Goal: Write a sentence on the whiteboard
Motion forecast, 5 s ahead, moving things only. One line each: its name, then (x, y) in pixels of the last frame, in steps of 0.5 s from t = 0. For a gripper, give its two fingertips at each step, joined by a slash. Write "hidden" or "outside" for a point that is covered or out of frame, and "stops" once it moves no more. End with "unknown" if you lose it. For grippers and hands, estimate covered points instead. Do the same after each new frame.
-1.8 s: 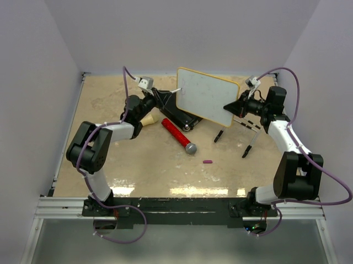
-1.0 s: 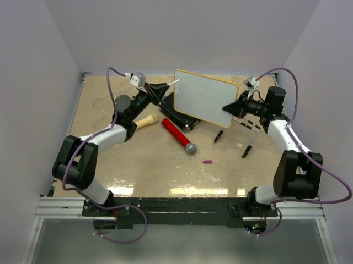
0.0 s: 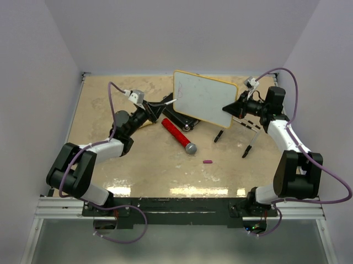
white marker pen: (167, 103) (166, 104) (170, 102) (174, 97) (175, 95) (174, 97) (174, 96) (176, 94) (177, 95) (177, 92) (176, 92)
robot's left gripper: (165, 103)/(166, 104) (164, 104)/(165, 105) (169, 104)/(170, 105) (172, 96)/(173, 96) (172, 95)/(173, 96) (172, 97)/(173, 98) (172, 98)/(173, 99) (174, 94)/(175, 94) (175, 95)/(176, 95) (174, 90)/(175, 91) (174, 91)/(175, 92)

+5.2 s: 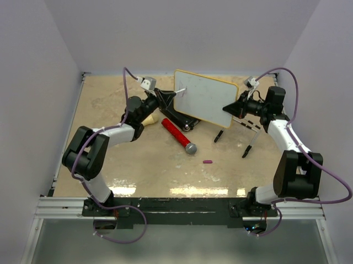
white marker pen: (176, 92) (175, 94) (176, 94) (177, 94) (177, 97) (177, 98) (179, 96) (176, 99) (174, 102) (172, 105) (175, 101)
robot's left gripper: (174, 92)/(175, 93) (173, 94)/(174, 95) (174, 94)/(175, 95) (175, 95)/(176, 95) (175, 96)/(176, 96) (175, 100)/(176, 101) (177, 96)/(178, 97) (173, 97)/(174, 98) (170, 105)/(171, 106) (169, 105)/(170, 105) (176, 101)/(177, 101)

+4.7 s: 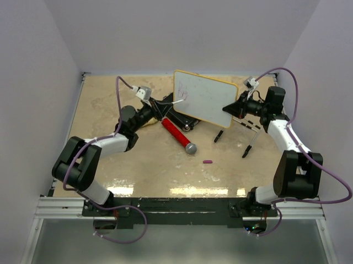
white marker pen: (173, 103) (178, 100) (181, 98) (181, 97) (181, 97) (180, 98) (179, 99) (179, 99) (181, 96) (181, 97) (179, 103)
robot's left gripper: (171, 103)/(172, 103) (178, 98)/(179, 99) (179, 98)/(180, 98) (179, 96)/(180, 97) (179, 96)/(180, 96) (177, 95)/(178, 95) (176, 99)/(177, 99) (177, 100)/(178, 100) (179, 95)/(180, 96) (179, 96)/(180, 96) (178, 104)/(178, 105)

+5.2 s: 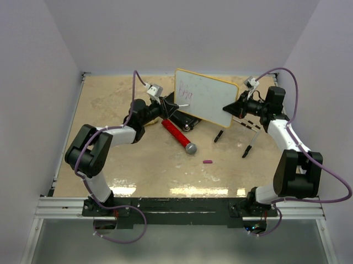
white marker pen: (179, 106) (177, 105) (173, 96) (173, 102) (175, 102) (185, 100) (187, 93) (185, 92) (184, 91) (184, 94) (182, 102)
robot's left gripper: (177, 105)/(178, 106) (175, 104)/(176, 104) (171, 95)/(172, 96) (170, 102)/(171, 102) (171, 102)/(172, 103) (184, 100)/(185, 100) (185, 93)/(186, 93) (182, 91)/(183, 92) (182, 91)/(183, 92) (181, 95)/(182, 95) (180, 102)/(181, 102)

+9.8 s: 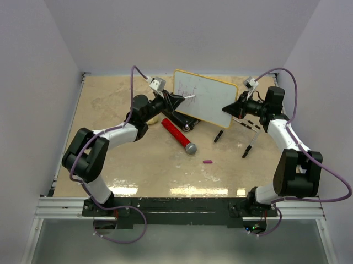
white marker pen: (185, 97) (188, 97) (190, 96) (188, 95) (187, 100) (187, 103) (188, 102) (188, 100) (189, 100) (191, 99) (192, 97)
robot's left gripper: (183, 97)/(184, 98) (185, 97)/(186, 97) (188, 97)/(189, 97) (186, 93)/(186, 94) (185, 95)/(186, 96) (184, 103)/(185, 104) (187, 101)/(188, 102) (186, 99)/(187, 100) (187, 99)/(188, 100) (191, 98)/(192, 98) (189, 96)/(190, 97)

